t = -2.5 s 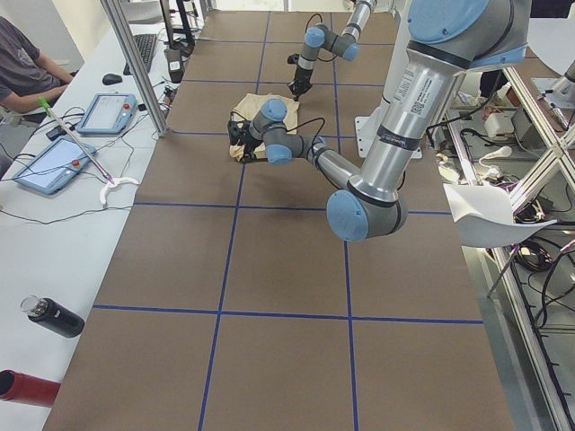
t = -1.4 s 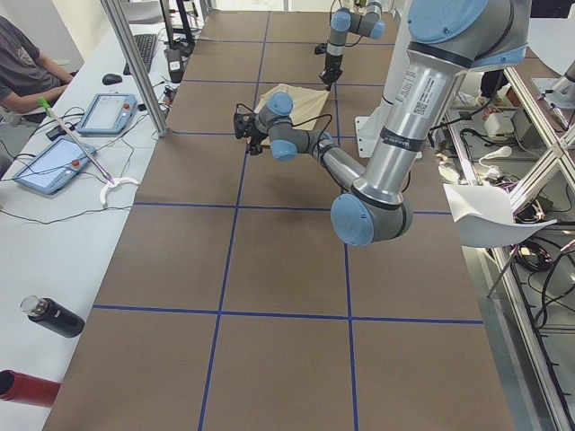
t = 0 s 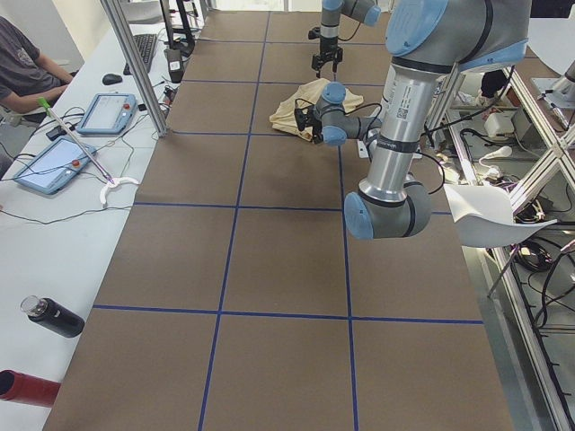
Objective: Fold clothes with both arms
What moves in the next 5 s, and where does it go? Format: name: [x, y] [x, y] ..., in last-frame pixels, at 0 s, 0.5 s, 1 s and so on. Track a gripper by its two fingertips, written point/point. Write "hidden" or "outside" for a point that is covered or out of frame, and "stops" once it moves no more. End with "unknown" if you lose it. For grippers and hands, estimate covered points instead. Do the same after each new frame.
pale yellow shirt: [312, 110] [312, 110] [312, 110] [309, 112] [302, 117] [296, 121] [289, 126] [282, 130] stops
robot's left gripper: [312, 141]/[308, 127] [318, 144]/[314, 131] [316, 144]/[314, 133] [314, 138]/[314, 137] [295, 138]/[295, 137] [248, 145]/[248, 144] [225, 145]/[226, 135] [238, 144]/[240, 130] stops
robot's right gripper: [318, 78]/[333, 73] [293, 74]/[308, 69] [291, 74]/[306, 68] [291, 73]/[306, 68] [291, 72]/[305, 67] [289, 72]/[304, 67] [287, 82]/[301, 77] [300, 99]/[315, 95] [313, 110]/[327, 105] [314, 115]/[328, 111] [318, 117]/[330, 113]

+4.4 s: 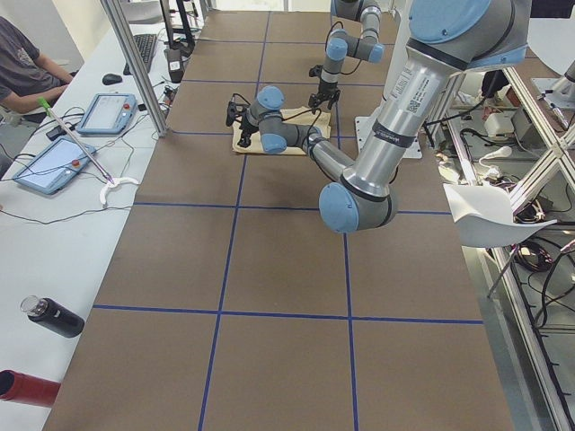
robot's right gripper: [314, 114]/[328, 110] [317, 117]/[330, 112] [320, 117]/[330, 114] [324, 116]/[325, 116] stops

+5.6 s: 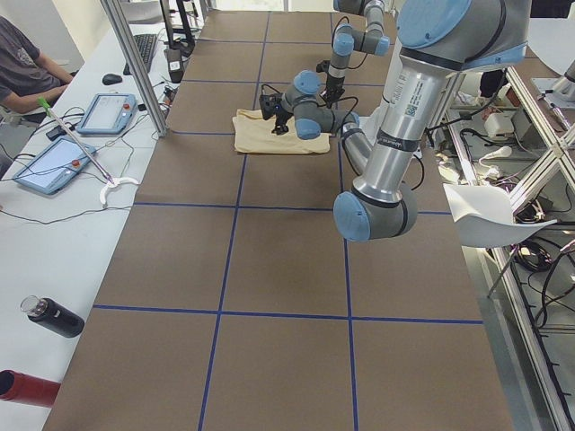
robot's left gripper: [272, 132]/[269, 117] [289, 131]/[285, 117] [289, 132]/[285, 118] [290, 132]/[286, 118] [290, 132]/[286, 118] [290, 131]/[286, 117] [290, 131]/[286, 117] [290, 131]/[286, 117] [290, 132]/[286, 118] [292, 132]/[287, 118] [313, 135]/[307, 122]

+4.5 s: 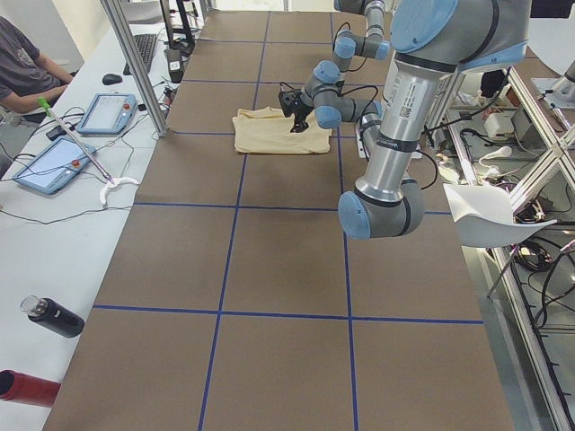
pale yellow shirt: [282, 130] [283, 130] [284, 130] [284, 130] [284, 130] [284, 130] [284, 130] [289, 128] [293, 127] [286, 128] [279, 129]
robot's left gripper: [292, 131]/[287, 118] [314, 136]/[308, 123] [326, 149]/[319, 137] [332, 151]/[327, 141] [332, 150]/[327, 141] [331, 150]/[327, 143] [330, 147]/[329, 145] [337, 130]/[337, 130] [334, 120]/[334, 119] [297, 122]/[297, 121] [267, 131]/[267, 131]
robot's right gripper: [326, 113]/[327, 113] [328, 111]/[329, 111] [329, 111]/[330, 111] [329, 111]/[330, 111] [330, 111]/[330, 111] [330, 111]/[330, 111] [330, 111]/[330, 111] [333, 107]/[334, 107] [336, 88]/[336, 87] [301, 87]/[302, 87] [269, 100]/[270, 99]

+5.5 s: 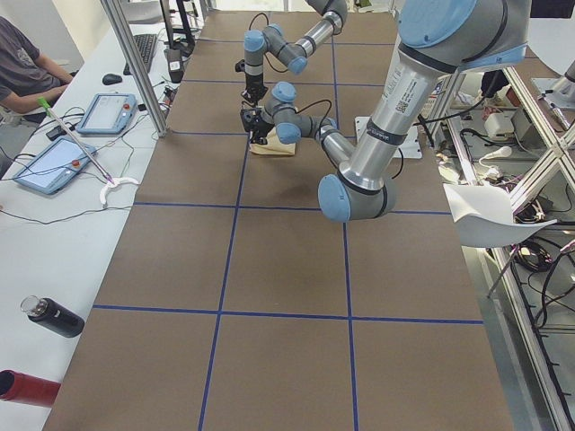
robot's left gripper: [252, 142]/[252, 142] [239, 150]/[237, 136] [236, 153]/[238, 134] [232, 171]/[241, 151] [231, 206]/[247, 187] [242, 240]/[261, 219] [248, 253]/[265, 230] [248, 263]/[263, 238] [248, 286]/[261, 257] [241, 289]/[255, 260] [240, 278]/[254, 250]
robot's right gripper: [255, 108]/[255, 108] [234, 98]/[240, 95] [226, 81]/[239, 74] [235, 56]/[244, 48] [248, 34]/[253, 26] [262, 17]/[264, 9] [271, 14]/[271, 6] [284, 11]/[284, 3] stops

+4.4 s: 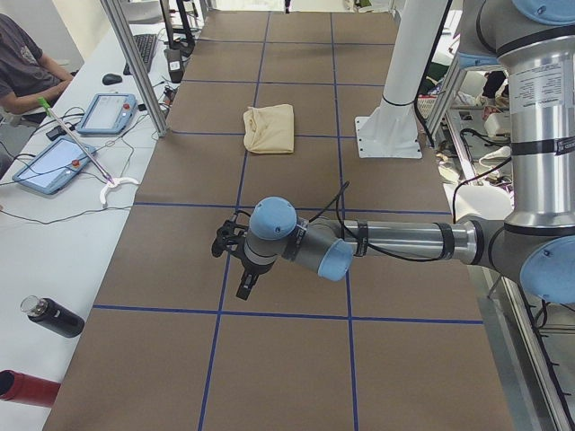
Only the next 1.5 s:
robot's left gripper: [244, 291]/[257, 262] [239, 280]/[253, 251] [241, 275]/[256, 247] [242, 276]/[257, 247]

